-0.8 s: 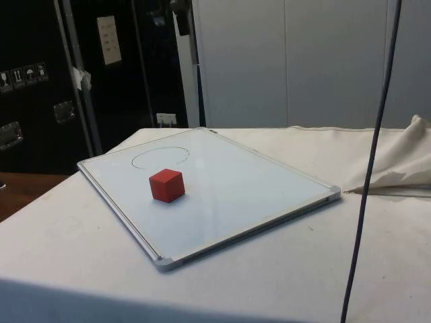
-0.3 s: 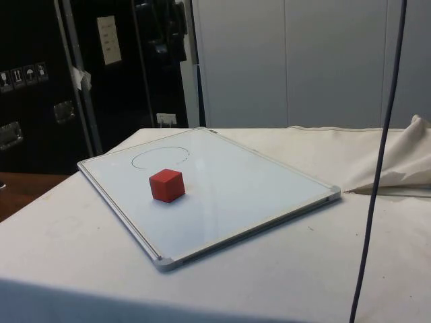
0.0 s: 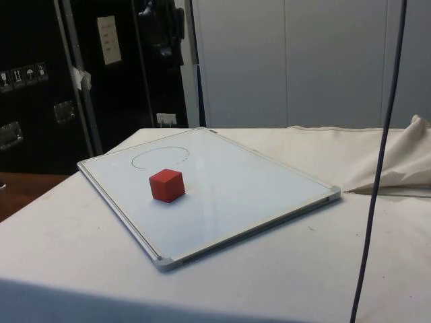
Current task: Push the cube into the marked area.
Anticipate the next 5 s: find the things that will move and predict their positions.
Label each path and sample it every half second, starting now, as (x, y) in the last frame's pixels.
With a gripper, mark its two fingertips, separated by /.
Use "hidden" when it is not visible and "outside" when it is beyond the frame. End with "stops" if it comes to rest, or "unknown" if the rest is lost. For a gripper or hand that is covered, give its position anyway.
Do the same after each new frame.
red cube: (167, 185) (167, 185) (167, 185) (167, 185) (167, 185) (167, 185) (167, 185) (164, 184) (158, 181) (151, 180) (148, 177)
robot gripper: (177, 65)/(180, 65) (166, 94)/(168, 92) (163, 129)/(166, 127) (162, 161)/(165, 160) (167, 183)/(170, 181) (166, 194)/(170, 193) (165, 193)/(169, 192) (168, 196)/(171, 194) (164, 191)/(167, 189) (152, 191)/(155, 190) (141, 193)/(144, 192)

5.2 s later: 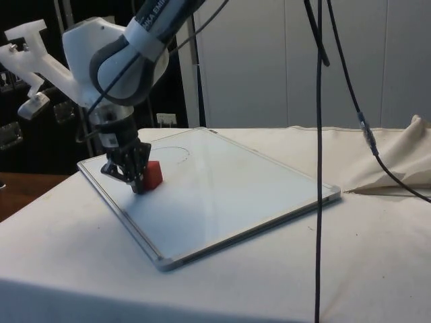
red cube: (147, 176) (154, 170) (159, 164) (157, 159) (161, 156) (168, 152) stops
robot gripper: (138, 193)/(141, 192) (146, 183)/(150, 182) (160, 176)/(162, 175) (154, 169)/(156, 168) (151, 163)/(154, 162) (158, 157)/(160, 156) (149, 154)/(152, 153) (133, 145)/(136, 144) (122, 130)/(124, 128) (115, 108)/(117, 107) (112, 90)/(114, 89)

